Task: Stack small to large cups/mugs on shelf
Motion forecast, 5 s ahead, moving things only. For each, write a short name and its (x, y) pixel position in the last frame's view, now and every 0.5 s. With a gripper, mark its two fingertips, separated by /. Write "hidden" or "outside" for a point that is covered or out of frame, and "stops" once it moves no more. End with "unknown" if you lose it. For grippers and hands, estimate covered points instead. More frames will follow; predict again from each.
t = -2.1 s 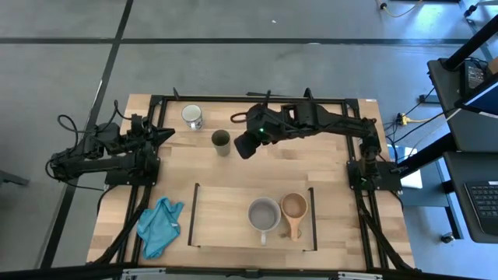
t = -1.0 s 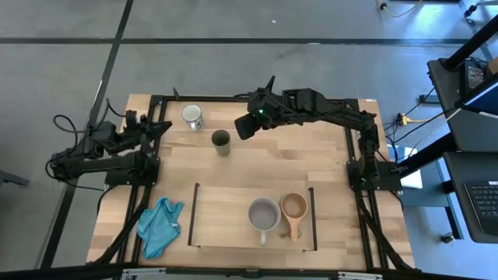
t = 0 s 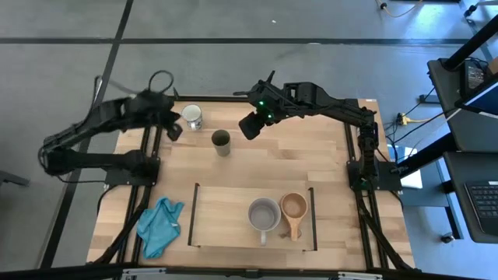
robot's left gripper: (180, 115)/(181, 116) (177, 106)/(179, 107) (178, 102)/(182, 104) (182, 107)/(187, 108) (182, 108)/(187, 110) (183, 109)/(188, 111) (184, 107)/(188, 110) (185, 109)/(188, 110) (187, 110)/(188, 110) (184, 114)/(184, 114) (182, 114)/(182, 114)
robot's right gripper: (248, 122)/(252, 119) (248, 122)/(252, 118) (249, 119)/(253, 116) (249, 118)/(253, 114) (249, 118)/(253, 114) (249, 117)/(253, 114) (249, 117)/(253, 114) (249, 118)/(253, 114) (249, 117)/(254, 114) (256, 101)/(260, 98) (262, 91)/(267, 89)

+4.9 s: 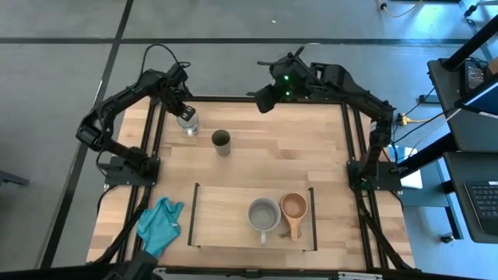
white mug with blue pattern: (188, 122) (188, 118) (195, 129) (198, 148) (205, 170) (215, 190) (221, 205) (223, 211) (223, 215) stops
robot's left gripper: (182, 115)/(182, 115) (182, 108)/(182, 109) (188, 115)/(188, 115) (192, 138)/(192, 138) (201, 157)/(201, 157) (206, 179)/(206, 180) (213, 193)/(213, 193) (215, 198)/(215, 198) (215, 201)/(215, 201) stops
robot's right gripper: (262, 93)/(266, 90) (267, 83)/(272, 80) (273, 75)/(278, 73) (268, 83)/(273, 82) (264, 96)/(269, 94) (262, 109)/(267, 106) (266, 115)/(272, 112) (267, 116)/(272, 112) (267, 116)/(273, 113) (264, 132)/(269, 128) (253, 186)/(256, 180)

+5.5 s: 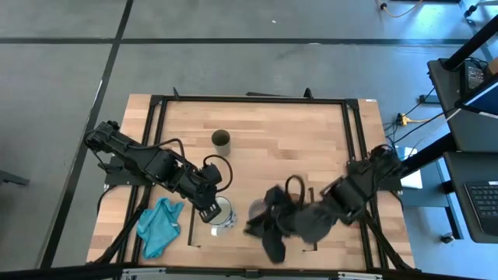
white mug with blue pattern: (220, 215) (215, 215) (221, 220) (226, 224) (225, 222) (225, 219) (224, 218) (225, 218) stops
robot's left gripper: (215, 201)/(215, 201) (211, 202)/(211, 202) (209, 208)/(209, 208) (221, 208)/(221, 209) (224, 201)/(224, 202) (219, 202)/(219, 202) (220, 202)/(220, 203) (220, 203)/(221, 203) (221, 203)/(221, 204) stops
robot's right gripper: (245, 231)/(248, 225) (234, 266)/(237, 261) (241, 268)/(241, 262) (246, 258)/(247, 253) (247, 244)/(248, 239) (244, 237)/(245, 232) (243, 236)/(245, 231) (242, 233)/(243, 227) stops

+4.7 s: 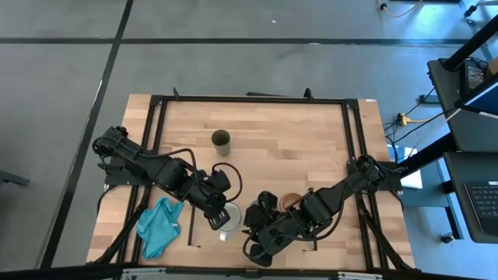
robot's left gripper: (223, 204)/(224, 206) (223, 204)/(224, 206) (224, 203)/(225, 205) (223, 201)/(224, 203) (221, 198)/(222, 200) (212, 188)/(213, 191) stops
robot's right gripper: (243, 231)/(244, 226) (244, 231)/(245, 226) (244, 231)/(245, 226) (245, 231)/(246, 225) (246, 230)/(247, 225) (246, 230)/(247, 224) (247, 229)/(248, 224) (246, 228)/(247, 223) (245, 225)/(246, 220) (243, 221)/(244, 216) (242, 217)/(243, 213)

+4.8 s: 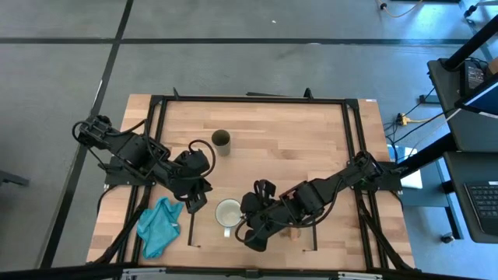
robot's left gripper: (211, 187)/(212, 189) (211, 187)/(212, 189) (211, 186)/(212, 189) (212, 186)/(213, 189) (220, 205)/(220, 209) (205, 221)/(204, 225) (208, 207)/(207, 211) (200, 203)/(199, 206) (205, 212)/(205, 214) (217, 216)/(217, 218) (216, 215)/(215, 218)
robot's right gripper: (242, 218)/(243, 213) (242, 217)/(243, 212) (242, 217)/(243, 212) (242, 217)/(243, 212) (243, 219)/(244, 214) (244, 220)/(245, 216) (236, 219)/(237, 214) (248, 200)/(249, 194) stops

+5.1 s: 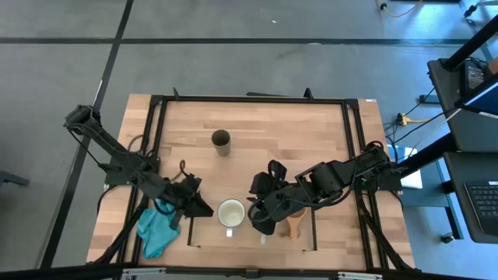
gray-green cup: (222, 142) (222, 142) (222, 142) (222, 142) (222, 142) (222, 142) (222, 142) (220, 142) (216, 143) (213, 147) (212, 155)
robot's left gripper: (214, 213)/(213, 216) (199, 177)/(197, 178) (207, 162)/(205, 163) (199, 138)/(200, 140) (208, 123)/(211, 126) (214, 125)/(217, 127) (216, 130)/(218, 133) (216, 132)/(218, 135) (213, 135)/(213, 135) (203, 128)/(203, 128) (201, 155)/(201, 155)
robot's right gripper: (248, 199)/(250, 194) (247, 196)/(249, 191) (247, 183)/(248, 178) (243, 145)/(246, 141) (244, 122)/(254, 115) (253, 116)/(262, 108) (253, 115)/(262, 107) (253, 115)/(262, 108) (253, 115)/(262, 107) (254, 114)/(262, 106) (255, 105)/(264, 98)

